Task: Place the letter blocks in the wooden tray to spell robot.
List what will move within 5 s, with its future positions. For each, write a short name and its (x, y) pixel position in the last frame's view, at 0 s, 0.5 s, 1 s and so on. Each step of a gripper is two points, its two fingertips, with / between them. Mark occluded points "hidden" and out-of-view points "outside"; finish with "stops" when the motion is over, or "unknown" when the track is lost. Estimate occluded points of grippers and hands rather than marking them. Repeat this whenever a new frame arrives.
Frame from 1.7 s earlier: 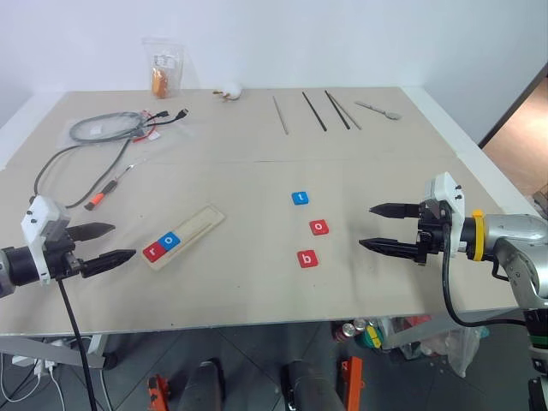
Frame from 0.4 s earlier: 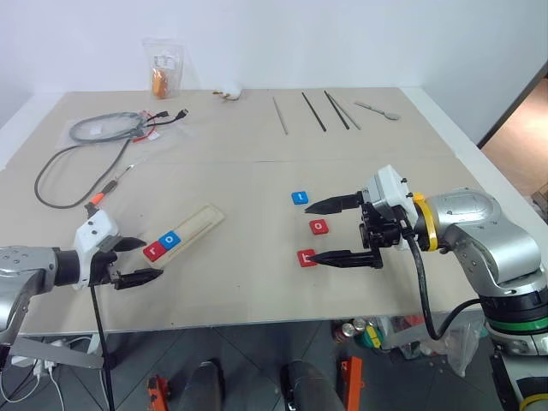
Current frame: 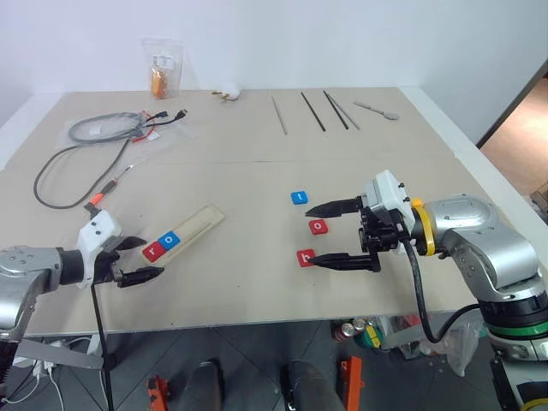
wooden tray: (183, 237) (187, 235) (191, 233) (193, 234) (207, 247) (214, 250) (216, 248) (213, 247) (212, 247) stops
red letter r block: (154, 252) (158, 248) (161, 244) (163, 245) (174, 251) (180, 250) (182, 246) (182, 241) (181, 241) stops
blue letter o block: (169, 241) (173, 238) (177, 235) (179, 237) (192, 247) (198, 248) (200, 245) (200, 242) (198, 242) stops
left gripper: (147, 241)/(164, 269) (153, 237)/(170, 263) (158, 233)/(176, 257) (162, 233)/(178, 258) (178, 238)/(183, 269) (186, 237)/(186, 269) (189, 233)/(188, 265) (198, 222)/(196, 256) (204, 203)/(200, 242) (205, 209)/(202, 251) (202, 222)/(201, 268)
right gripper: (305, 214)/(307, 260) (305, 213)/(307, 259) (306, 212)/(307, 258) (307, 212)/(308, 258) (322, 204)/(324, 247) (329, 203)/(329, 245) (330, 206)/(328, 247) (330, 205)/(328, 247) (330, 215)/(327, 254) (320, 227)/(317, 264) (309, 235)/(307, 271)

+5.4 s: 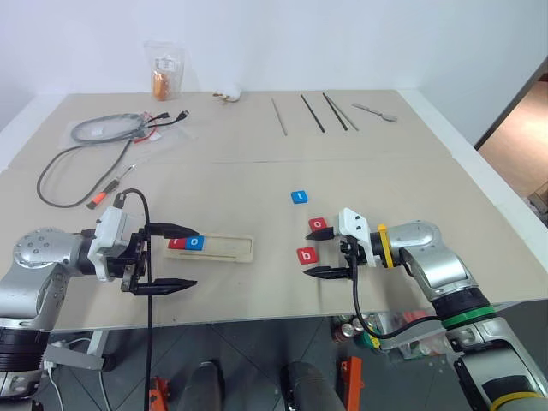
red letter b block: (307, 255) (308, 256) (306, 255) (302, 253) (279, 250) (250, 246) (224, 242) (214, 242) (208, 243) (209, 244) (213, 243)
left gripper: (200, 234)/(198, 282) (195, 234)/(194, 281) (194, 235)/(194, 281) (195, 235)/(197, 280) (185, 237)/(188, 280) (173, 239)/(177, 280) (163, 241)/(169, 280) (164, 242)/(171, 282) (165, 245)/(172, 284) (166, 246)/(174, 285) (175, 244)/(183, 286)
right gripper: (306, 237)/(303, 271) (307, 237)/(304, 270) (314, 239)/(307, 266) (311, 247)/(304, 262) (287, 243)/(280, 259) (257, 237)/(252, 253) (231, 232)/(227, 249) (222, 232)/(217, 249) (217, 233)/(211, 251) (220, 223)/(214, 248) (239, 193)/(236, 229)

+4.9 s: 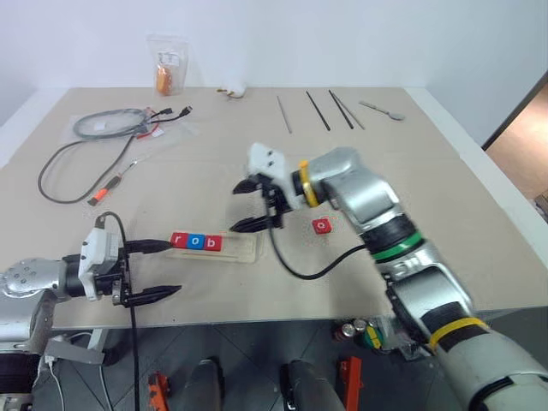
red letter o block: (322, 226) (322, 228) (322, 229) (322, 230) (319, 227) (316, 225) (315, 223) (303, 223) (277, 225) (249, 234) (232, 230)
left gripper: (173, 245)/(181, 287) (185, 239)/(191, 282) (197, 234)/(200, 276) (206, 229)/(208, 272) (205, 231)/(207, 273) (204, 232)/(207, 274) (203, 232)/(206, 274) (196, 232)/(200, 274) (179, 230)/(186, 271) (167, 229)/(178, 268) (173, 228)/(182, 267)
right gripper: (232, 192)/(230, 229) (268, 199)/(260, 231) (303, 207)/(291, 234) (330, 213)/(315, 235) (326, 214)/(311, 237) (321, 214)/(307, 238) (319, 214)/(306, 235) (308, 216)/(296, 231) (283, 218)/(269, 234) (255, 227)/(241, 242) (238, 223)/(223, 238)

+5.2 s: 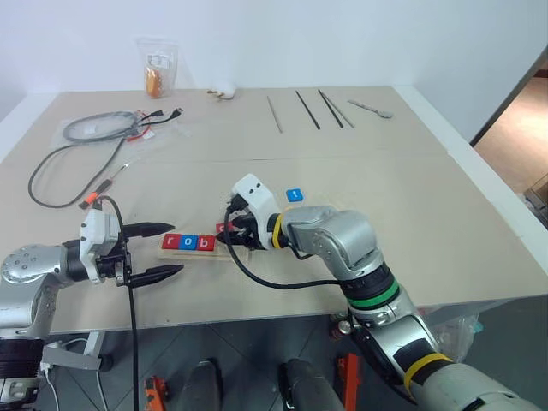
red letter o block: (225, 229) (223, 232) (224, 236) (224, 238) (223, 241) stops
right gripper: (231, 222)/(216, 236) (230, 224)/(215, 239) (230, 228)/(216, 244) (230, 230)/(215, 246) (227, 227)/(208, 250) (242, 206)/(224, 229) (239, 220)/(230, 232) (231, 240)/(226, 246) (230, 240)/(225, 247) (229, 235)/(224, 241) (233, 235)/(230, 241)

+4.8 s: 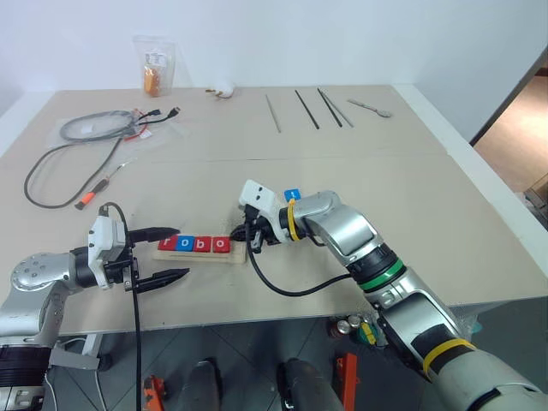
left gripper: (180, 231)/(190, 270) (180, 231)/(190, 271) (179, 231)/(190, 269) (193, 217)/(204, 256) (205, 214)/(219, 252) (200, 221)/(215, 259) (193, 225)/(211, 261) (192, 226)/(212, 261) stops
right gripper: (233, 231)/(230, 237) (234, 240)/(230, 247) (235, 239)/(232, 246) (283, 192)/(273, 206) (317, 197)/(296, 214) (312, 190)/(291, 207) (302, 187)/(282, 205) stops

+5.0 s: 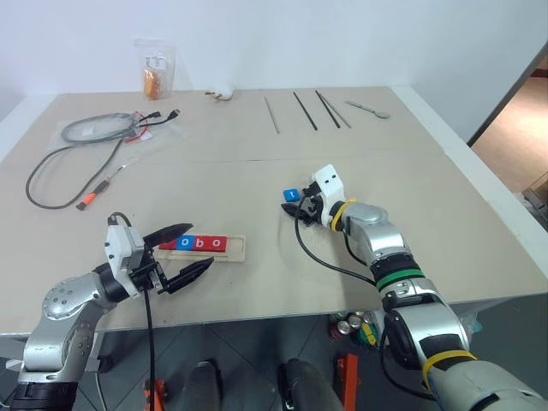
blue letter t block: (291, 195) (287, 193) (295, 215) (311, 234) (330, 226) (326, 221) (328, 223) (325, 223) (327, 223) (323, 221) (319, 220)
left gripper: (193, 224)/(214, 258) (194, 225)/(215, 258) (190, 224)/(211, 256) (209, 222)/(226, 253) (224, 222)/(238, 254) (227, 222)/(240, 254) (223, 223)/(238, 254) (215, 223)/(231, 255) (197, 227)/(216, 260) stops
right gripper: (302, 190)/(281, 205) (295, 190)/(283, 199) (305, 213)/(292, 223) (321, 229)/(308, 242) (339, 224)/(324, 233) (338, 217)/(314, 221) (340, 207)/(309, 215) (348, 200)/(331, 225) (337, 207)/(327, 232) (336, 207)/(325, 233) (330, 205)/(319, 230)

